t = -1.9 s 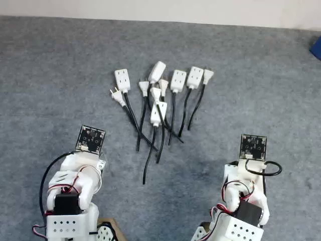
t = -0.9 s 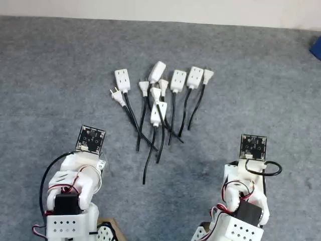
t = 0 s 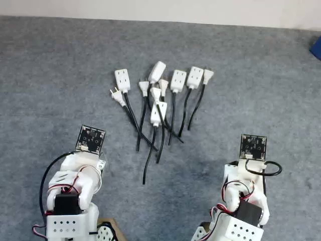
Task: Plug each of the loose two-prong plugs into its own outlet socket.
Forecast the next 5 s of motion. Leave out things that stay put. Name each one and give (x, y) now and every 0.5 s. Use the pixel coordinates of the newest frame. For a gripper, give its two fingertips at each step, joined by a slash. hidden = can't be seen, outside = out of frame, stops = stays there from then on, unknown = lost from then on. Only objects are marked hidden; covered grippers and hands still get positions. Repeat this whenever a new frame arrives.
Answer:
left gripper: (86, 150)/(104, 152) (86, 150)/(104, 152) (86, 150)/(104, 152) (86, 150)/(99, 152) (85, 149)/(92, 151) (69, 143)/(77, 145) (38, 136)/(50, 137) (22, 139)/(34, 138) (23, 141)/(41, 142) (50, 133)/(76, 138) (79, 114)/(102, 123)
right gripper: (242, 159)/(248, 159) (242, 159)/(248, 159) (242, 159)/(248, 159) (241, 157)/(247, 158) (238, 158)/(244, 158) (236, 159)/(242, 158) (237, 154)/(243, 153) (239, 150)/(245, 150) (246, 146)/(252, 146) (245, 141)/(252, 141) (233, 134)/(240, 135)

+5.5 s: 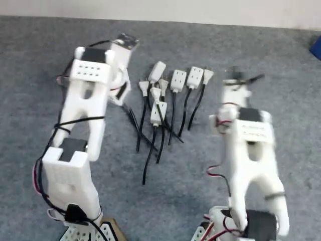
white two-prong plug with black cord: (118, 97) (118, 97) (118, 97) (118, 97) (118, 97) (118, 97) (117, 98) (117, 98) (115, 99) (106, 102) (101, 106)
left gripper: (109, 95)/(127, 107) (109, 87)/(126, 97) (109, 79)/(125, 86) (113, 80)/(127, 85) (113, 78)/(126, 82) (106, 75)/(124, 80) (91, 82)/(109, 85) (103, 78)/(120, 80) (110, 83)/(127, 82) (112, 78)/(126, 78) (124, 81)/(136, 88)
right gripper: (221, 128)/(228, 128) (231, 141)/(239, 141) (242, 154)/(249, 155) (241, 155)/(249, 155) (241, 156)/(248, 156) (241, 156)/(248, 156) (240, 156)/(247, 157) (240, 157)/(247, 157) (240, 157)/(247, 157) (240, 157)/(247, 157) (244, 158)/(252, 159)

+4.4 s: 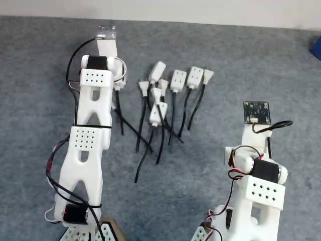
white outlet socket with black cord: (118, 78) hidden hidden (169, 171) (172, 178) stops
white two-prong plug with black cord: (107, 101) (101, 106) stops
left gripper: (110, 79)/(125, 78) (117, 70)/(131, 76) (149, 125)/(155, 137) (170, 162)/(170, 178) (171, 166)/(171, 184) (167, 149)/(169, 170) (108, 121)/(121, 133) (68, 126)/(90, 129) (67, 135)/(91, 135) stops
right gripper: (240, 157)/(247, 157) (240, 157)/(247, 157) (262, 165)/(269, 167) (275, 171)/(281, 174) (274, 172)/(280, 175) (273, 171)/(279, 175) (260, 148)/(270, 152) (217, 102)/(233, 104) (198, 82)/(215, 85) (199, 80)/(214, 83) (202, 80)/(215, 82)

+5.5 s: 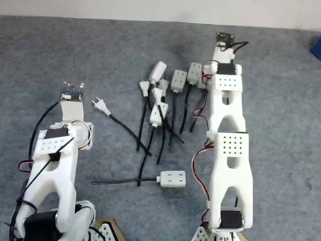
white two-prong plug with black cord: (210, 79) (198, 84) hidden hidden (184, 134) (173, 125) (161, 129) (161, 136) (161, 137) hidden (186, 178)
left gripper: (67, 136)/(91, 136) (67, 135)/(92, 135) (74, 126)/(97, 128) (108, 120)/(132, 129) (136, 113)/(160, 129) (135, 103)/(158, 121) (124, 110)/(148, 124) (129, 115)/(153, 129) (132, 117)/(155, 132) (135, 124)/(157, 138) (118, 122)/(142, 131)
right gripper: (205, 80)/(215, 82) (193, 88)/(203, 85) (177, 138)/(186, 132) (181, 141)/(190, 136) (182, 142)/(191, 137) (171, 133)/(180, 127) (161, 138)/(169, 132) (161, 144)/(169, 138) (162, 144)/(169, 138) (175, 146)/(182, 140) (184, 168)/(191, 163)

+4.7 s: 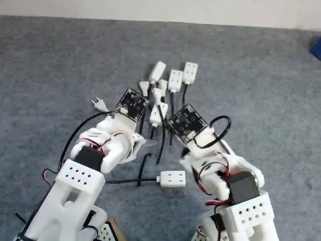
white outlet socket with black cord: (172, 179) (172, 179) (172, 180) (172, 180) (172, 180) (172, 180) (172, 180) (172, 179) (172, 177) (173, 172) (174, 169)
white two-prong plug with black cord: hidden (186, 178) (185, 167) (185, 161) (185, 162) (208, 158) (215, 158) (213, 158) (208, 159) (205, 159) (199, 161)
left gripper: (137, 128)/(158, 142) (105, 117)/(131, 124) (76, 118)/(106, 118) (76, 117)/(108, 116) (83, 118)/(112, 121) (120, 154)/(137, 169) (145, 165)/(151, 188) (164, 165)/(167, 187) (169, 168)/(170, 187) (170, 166)/(172, 183) (136, 149)/(148, 162)
right gripper: (184, 148)/(191, 143) (185, 182)/(192, 177) (181, 169)/(190, 165) (181, 163)/(190, 159) (181, 163)/(191, 160) (203, 155)/(213, 155) (211, 155)/(221, 156) (209, 155)/(219, 156) (203, 156)/(213, 156) (200, 156)/(210, 156) (194, 158)/(204, 157)

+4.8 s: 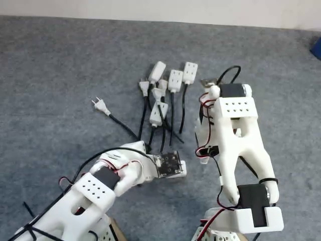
white two-prong plug with black cord: (205, 159) (190, 163) (187, 164) (185, 165) stops
left gripper: (167, 160)/(171, 179) (91, 132)/(115, 137) (87, 132)/(111, 136) (84, 132)/(108, 135) stops
right gripper: (200, 156)/(210, 156) (186, 162)/(195, 159) (183, 163)/(192, 159) (181, 164)/(190, 160) stops

